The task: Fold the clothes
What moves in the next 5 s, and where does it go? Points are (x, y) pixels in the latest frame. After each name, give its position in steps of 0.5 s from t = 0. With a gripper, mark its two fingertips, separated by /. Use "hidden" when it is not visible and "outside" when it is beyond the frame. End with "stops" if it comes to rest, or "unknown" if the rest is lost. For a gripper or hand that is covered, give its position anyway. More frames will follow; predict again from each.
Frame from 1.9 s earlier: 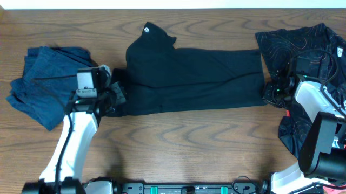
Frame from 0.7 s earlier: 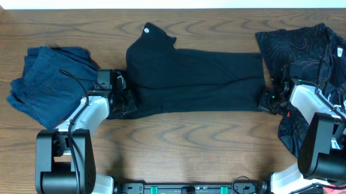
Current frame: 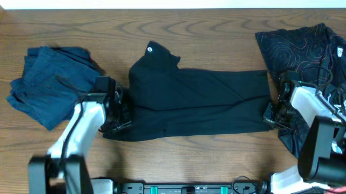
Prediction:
dark patterned jersey: (312, 89) (312, 89) (312, 90) (316, 94) (319, 98) (320, 98) (320, 99) (322, 101) stops
robot's left gripper: (121, 125)/(130, 122) (113, 106)/(129, 100) (113, 102)/(129, 96) (113, 102)/(129, 96) (112, 100)/(129, 94) (112, 100)/(129, 94) (112, 100)/(129, 94) (112, 98)/(129, 92) (112, 80)/(129, 74) (126, 50)/(140, 47) (144, 56)/(155, 54)
robot's right gripper: (275, 127)/(275, 127) (287, 74)/(287, 74) (277, 61)/(277, 61) (285, 65)/(285, 65) (312, 76)/(312, 76) (293, 52)/(293, 52) (279, 61)/(279, 61) (307, 66)/(314, 69) (281, 46)/(304, 52) (266, 67)/(288, 73) (265, 68)/(286, 75)

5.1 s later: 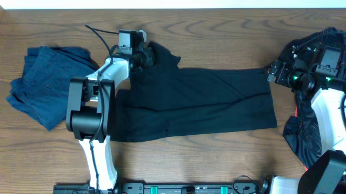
black shirt with white logo: (189, 101) (189, 101) (189, 101) (189, 101) (189, 100) (187, 113) (187, 116) (187, 117) stops
robot's left gripper: (149, 57)/(155, 56) (150, 59)/(150, 59) (150, 55)/(150, 55) (149, 57)/(150, 57) (145, 54)/(145, 54) (135, 93)/(136, 92) (133, 108)/(133, 108) (131, 117)/(132, 117) (129, 130)/(130, 130) (130, 121)/(134, 120) (132, 114)/(135, 113)
robot's right gripper: (265, 68)/(286, 75) (260, 62)/(283, 66) (254, 65)/(272, 67) (265, 68)/(265, 68) (273, 69)/(273, 69) (279, 99)/(279, 99) (281, 104)/(281, 104) stops

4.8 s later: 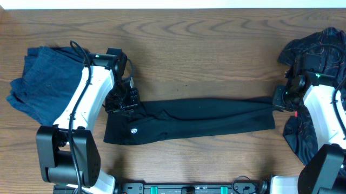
black shirt with white logo: (187, 120) (187, 120) (187, 120) (187, 120) (187, 120) (187, 120) (187, 120) (184, 118) (177, 115) (172, 113) (171, 113)
robot's left gripper: (131, 115)/(135, 115) (133, 117)/(136, 117) (138, 116)/(141, 115) (137, 111)/(140, 111) (135, 109)/(141, 108) (130, 101)/(137, 99) (130, 104)/(133, 104) (125, 100)/(126, 99) (111, 91)/(114, 88) (106, 81)/(111, 77) (102, 94)/(109, 89)
robot's right gripper: (281, 104)/(281, 104) (281, 105)/(281, 105) (278, 111)/(283, 113) (272, 111)/(292, 116) (266, 112)/(290, 114) (265, 112)/(289, 114) (264, 112)/(289, 114) (264, 112)/(289, 114) (264, 112)/(289, 114) (256, 110)/(278, 110) (247, 113)/(266, 114)

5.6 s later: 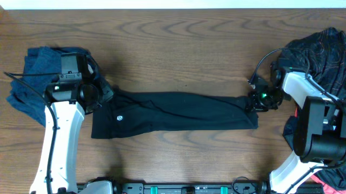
black shirt with white logo: (171, 113) (176, 111) (180, 110) (185, 108) (185, 108) (185, 108) (185, 108) (185, 108) (185, 108) (187, 108) (182, 103)
robot's left gripper: (103, 96)/(110, 92) (103, 99)/(110, 95) (103, 102)/(110, 97) (103, 103)/(111, 99) (102, 104)/(112, 98) (120, 111)/(131, 105) (126, 115)/(140, 108) (124, 115)/(140, 108) (127, 115)/(143, 108) (137, 116)/(149, 112) (138, 119)/(139, 119)
robot's right gripper: (249, 110)/(249, 110) (280, 90)/(280, 90) (243, 89)/(243, 89) (220, 92)/(227, 91) (220, 93)/(233, 91) (230, 83)/(246, 83) (233, 83)/(249, 83) (233, 83)/(249, 83) (233, 84)/(250, 83) (233, 84)/(250, 83) (236, 86)/(253, 85)

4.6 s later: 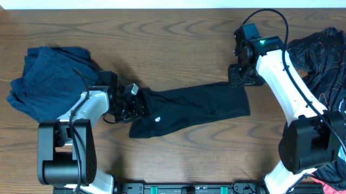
black shirt with white logo: (188, 108) (180, 102) (173, 95) (169, 91) (181, 94) (185, 97) (185, 97) (185, 97) (185, 97) (187, 97) (191, 99)
robot's left gripper: (142, 117)/(149, 115) (133, 115)/(133, 115) (125, 89)/(126, 89) (148, 76)/(149, 76) (180, 85)/(181, 85) (187, 92)/(188, 92) (183, 92)/(195, 93) (146, 69)/(159, 68) (151, 82)/(162, 80) (159, 89)/(170, 88) (151, 102)/(163, 101)
robot's right gripper: (233, 84)/(250, 83) (239, 86)/(256, 86) (229, 95)/(241, 94) (210, 108)/(221, 105) (208, 108)/(220, 105) (208, 109)/(220, 106) (212, 116)/(224, 113) (211, 74)/(225, 71) (187, 94)/(199, 90) (213, 105)/(213, 105) (225, 116)/(226, 116)

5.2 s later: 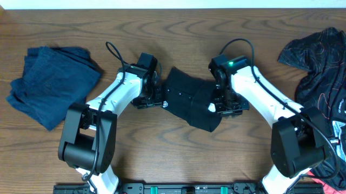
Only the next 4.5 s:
black shirt with white logo: (193, 99) (191, 99) (191, 99) (185, 106) (177, 111) (177, 111) (173, 113) stops
robot's left gripper: (150, 106)/(162, 105) (144, 76)/(158, 76) (158, 74)/(171, 73) (153, 103)/(159, 103) (144, 126)/(149, 125) (138, 85)/(158, 82) (147, 102)/(165, 101) (145, 121)/(159, 119) (132, 94)/(150, 89) (144, 98)/(162, 96)
robot's right gripper: (229, 118)/(233, 117) (222, 107)/(225, 107) (206, 104)/(208, 104) (202, 115)/(203, 115) (202, 91)/(203, 91) (208, 96)/(211, 95) (198, 124)/(201, 123) (194, 103)/(198, 102) (199, 104)/(205, 102) (201, 108)/(208, 105)

